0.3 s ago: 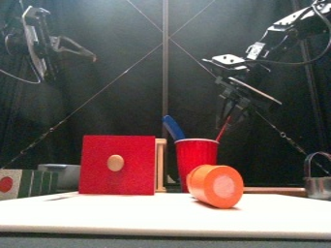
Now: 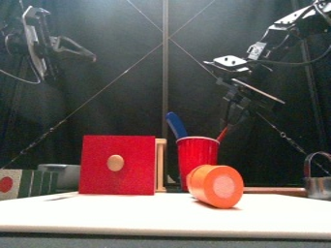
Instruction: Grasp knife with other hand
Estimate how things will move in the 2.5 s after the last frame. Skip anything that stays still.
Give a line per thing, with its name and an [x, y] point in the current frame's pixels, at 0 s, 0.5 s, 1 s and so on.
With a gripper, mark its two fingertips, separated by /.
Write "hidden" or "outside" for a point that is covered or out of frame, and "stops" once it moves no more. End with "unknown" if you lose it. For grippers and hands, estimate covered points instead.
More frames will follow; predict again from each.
red plastic knife: [209, 150] [212, 131] [218, 108] [216, 90] [207, 85] [201, 89]
red plastic cup: [198, 163] [192, 164] [188, 165] stops
blue plastic utensil: [186, 147] [181, 151] [178, 154] stops
left gripper: [96, 57]/[94, 61] [96, 57]/[94, 61] [96, 57]/[94, 61] [107, 53]/[107, 62] [134, 57]/[135, 73] [160, 73]/[158, 90]
right gripper: [222, 129]/[228, 129] [230, 105]/[237, 106] [242, 80]/[248, 82] [250, 67]/[255, 69] [247, 66]/[251, 68] [241, 70]/[246, 72]

